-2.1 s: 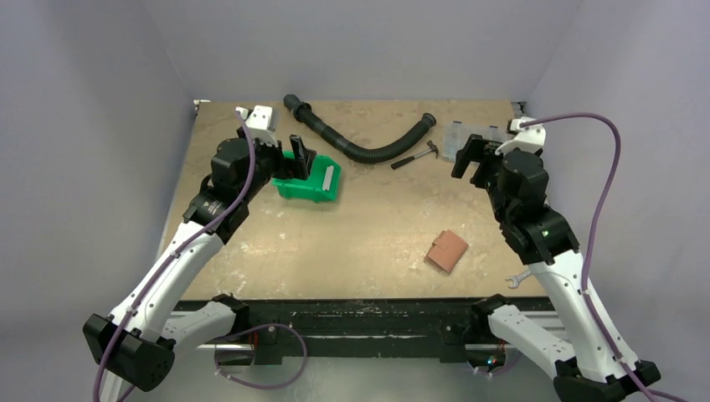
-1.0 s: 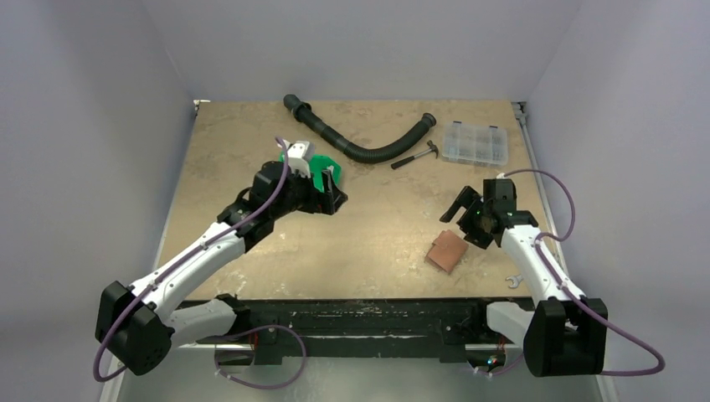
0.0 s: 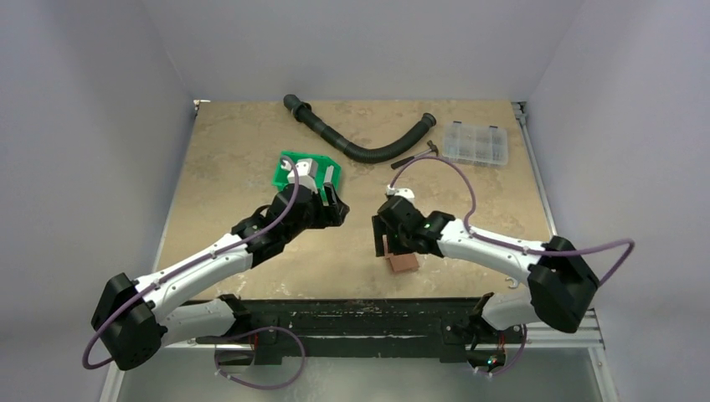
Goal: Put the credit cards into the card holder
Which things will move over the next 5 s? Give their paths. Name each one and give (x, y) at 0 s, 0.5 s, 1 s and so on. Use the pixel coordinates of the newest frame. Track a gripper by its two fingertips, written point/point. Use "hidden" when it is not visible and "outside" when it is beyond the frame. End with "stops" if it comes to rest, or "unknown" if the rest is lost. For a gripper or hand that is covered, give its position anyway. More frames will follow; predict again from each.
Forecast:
brown card holder: (403, 255) (401, 253) (344, 247) (347, 249) (353, 249) (358, 249) stops
robot's left gripper: (326, 208)/(347, 208) (319, 209)/(341, 207) (311, 209)/(333, 208) (339, 227)/(349, 228) (350, 239)/(350, 239) (350, 239)/(350, 239) (349, 238)/(349, 238) (348, 238)/(348, 238) (355, 243)/(355, 243) (350, 241)/(355, 239) (349, 241)/(355, 238)
robot's right gripper: (378, 247)/(404, 244) (386, 250)/(392, 248) (345, 244)/(345, 244) (366, 235)/(380, 232) (355, 245)/(364, 242) (358, 245)/(368, 241) (362, 242)/(366, 240) (369, 231)/(369, 231) (360, 236)/(373, 233) stops

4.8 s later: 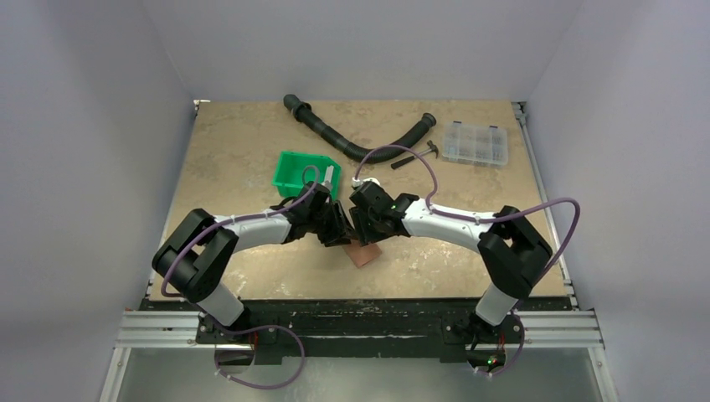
robot's left gripper: (349, 241)/(356, 237) (348, 241)/(353, 239) (348, 243)/(350, 241) (348, 243)/(350, 242) (348, 243)/(350, 242) (349, 241)/(352, 240) (349, 241)/(352, 240) (337, 237)/(348, 235) (323, 238)/(339, 236) (319, 233)/(341, 230) (329, 241)/(347, 240)
robot's right gripper: (362, 239)/(377, 234) (359, 240)/(374, 234) (362, 237)/(367, 236) (367, 232)/(367, 231) (387, 223)/(393, 222) (374, 229)/(388, 225) (377, 229)/(378, 228) (379, 221)/(379, 221) (365, 228)/(365, 228) (365, 226)/(365, 226) (377, 231)/(377, 231)

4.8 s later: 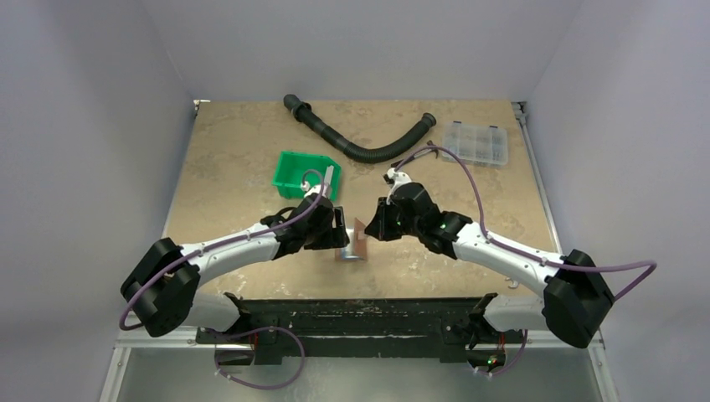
brown card holder: (352, 241) (358, 243) (363, 244) (358, 243) (354, 243) (368, 244) (365, 242) (372, 242) (378, 249) (384, 254) (383, 253)
robot's left gripper: (327, 242)/(347, 240) (329, 243)/(350, 241) (325, 243)/(343, 237) (336, 243)/(344, 241) (336, 244)/(342, 242) (332, 245)/(344, 241) (339, 241)/(344, 239) (352, 229)/(353, 229) (364, 237)/(364, 237) stops
robot's right gripper: (367, 229)/(367, 229) (400, 243)/(400, 243) (400, 243)/(400, 243) (378, 224)/(393, 221) (346, 235)/(351, 234) (374, 246)/(378, 245) (370, 243)/(371, 243) (366, 243)/(368, 243) (370, 244)/(380, 246) (368, 243)/(382, 245) (375, 243)/(382, 244)

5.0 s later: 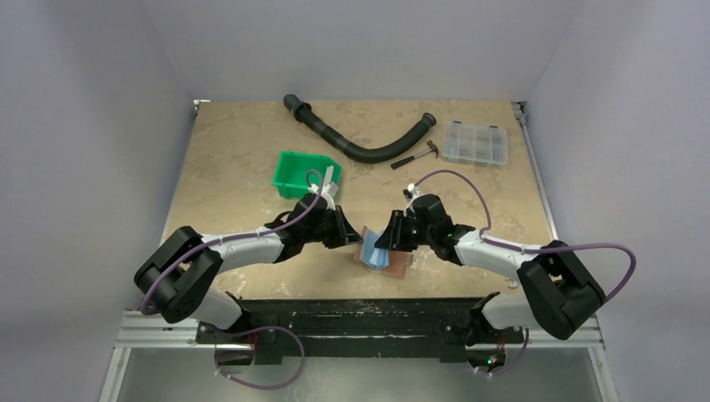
robot's left gripper: (362, 240)/(362, 240) (362, 238)/(362, 238) (362, 238)/(362, 238) (362, 238)/(362, 238) (361, 238)/(362, 238) (361, 238)/(361, 238) (357, 239)/(358, 239) (344, 243)/(348, 242) (347, 242)/(351, 241) (349, 246)/(352, 246) (344, 247)/(349, 247)
robot's right gripper: (376, 244)/(382, 244) (383, 244)/(400, 245) (373, 235)/(390, 235) (363, 241)/(377, 241) (367, 243)/(377, 244) (372, 244)/(373, 244) (382, 249)/(385, 249) (374, 240)/(391, 237) (364, 250)/(372, 248) (366, 251)/(376, 249) (367, 255)/(369, 255)

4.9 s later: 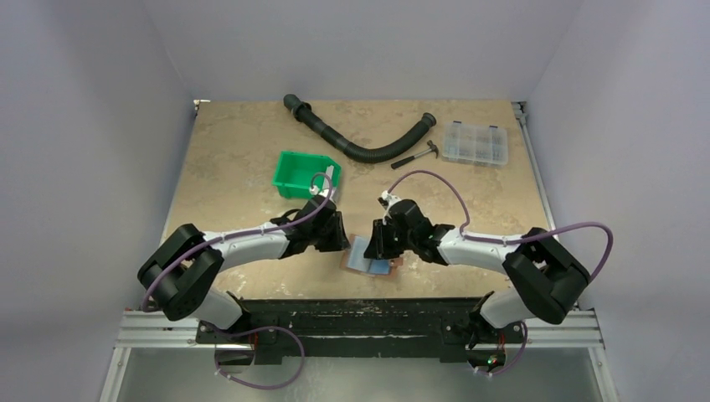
brown card holder: (371, 257) (372, 258) (375, 264) (378, 265) (382, 258) (387, 255) (393, 252) (397, 250) stops
robot's left gripper: (344, 246)/(349, 246) (347, 249)/(349, 249) (356, 243)/(357, 243) (375, 242)/(376, 242) (349, 239)/(360, 239) (354, 254)/(360, 253) (362, 253)/(362, 253) (371, 254)/(371, 254) (374, 254)/(374, 254) (374, 254)/(375, 253) (379, 260)/(382, 259)
robot's right gripper: (365, 254)/(368, 253) (369, 257)/(369, 257) (367, 259)/(369, 259) (365, 258)/(377, 263) (369, 253)/(373, 253) (367, 250)/(367, 250) (368, 246)/(371, 245) (378, 251)/(396, 252) (383, 250)/(392, 252) (387, 250)/(390, 251) (384, 250)/(386, 251)

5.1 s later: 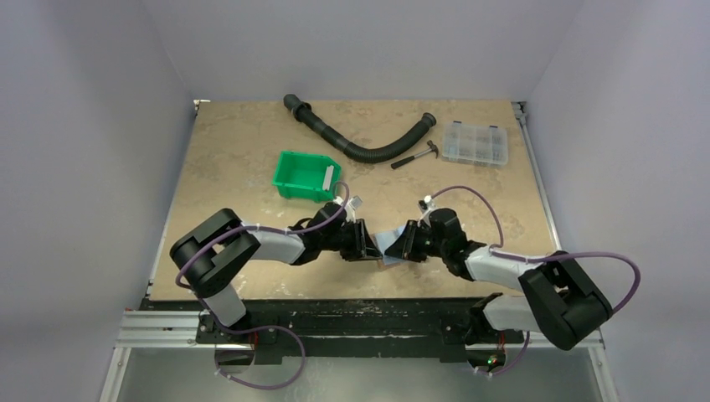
robot's left gripper: (378, 257)/(382, 256) (369, 257)/(380, 254) (380, 258)/(382, 257) (375, 253)/(375, 253) (373, 251)/(373, 251) (373, 253)/(373, 253) (371, 255)/(371, 255) (366, 255)/(366, 255) stops
robot's right gripper: (385, 251)/(388, 252) (392, 243)/(395, 244) (394, 239)/(394, 239) (390, 240)/(399, 243) (381, 242)/(394, 243) (374, 248)/(390, 247) (380, 250)/(386, 249) (382, 246)/(394, 246) (393, 241)/(408, 241) (390, 235)/(408, 233) (384, 237)/(403, 233)

